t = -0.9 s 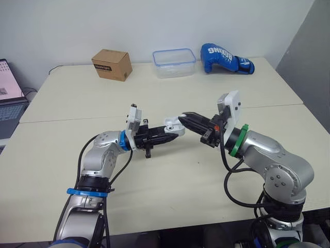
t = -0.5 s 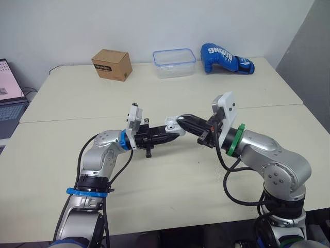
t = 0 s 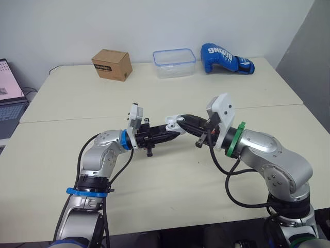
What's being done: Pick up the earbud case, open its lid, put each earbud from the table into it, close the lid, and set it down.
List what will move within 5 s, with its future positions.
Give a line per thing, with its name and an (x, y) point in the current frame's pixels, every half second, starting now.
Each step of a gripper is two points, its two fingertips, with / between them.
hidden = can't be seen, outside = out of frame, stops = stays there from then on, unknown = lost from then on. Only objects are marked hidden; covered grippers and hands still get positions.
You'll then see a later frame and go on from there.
white earbud case: (176, 125) (176, 124) (176, 123) (176, 126) (175, 129) (175, 131) (176, 132) (178, 133) (181, 136) (179, 138) (175, 138)
left gripper: (180, 133)/(177, 127) (181, 132)/(178, 126) (181, 131)/(178, 125) (180, 135)/(177, 128) (179, 137)/(177, 130) (179, 138)/(177, 131) (180, 138)/(177, 131) (182, 137)/(180, 132) (185, 138)/(183, 135) (183, 141)/(181, 137) (176, 141)/(171, 137)
right gripper: (176, 121)/(180, 116) (183, 111)/(188, 105) (190, 101)/(195, 93) (180, 111)/(182, 106) (172, 119)/(172, 118) (173, 121)/(173, 119) (178, 122)/(178, 120) (195, 121)/(195, 120) (204, 129)/(204, 127) (204, 135)/(204, 133) (203, 137)/(203, 136)

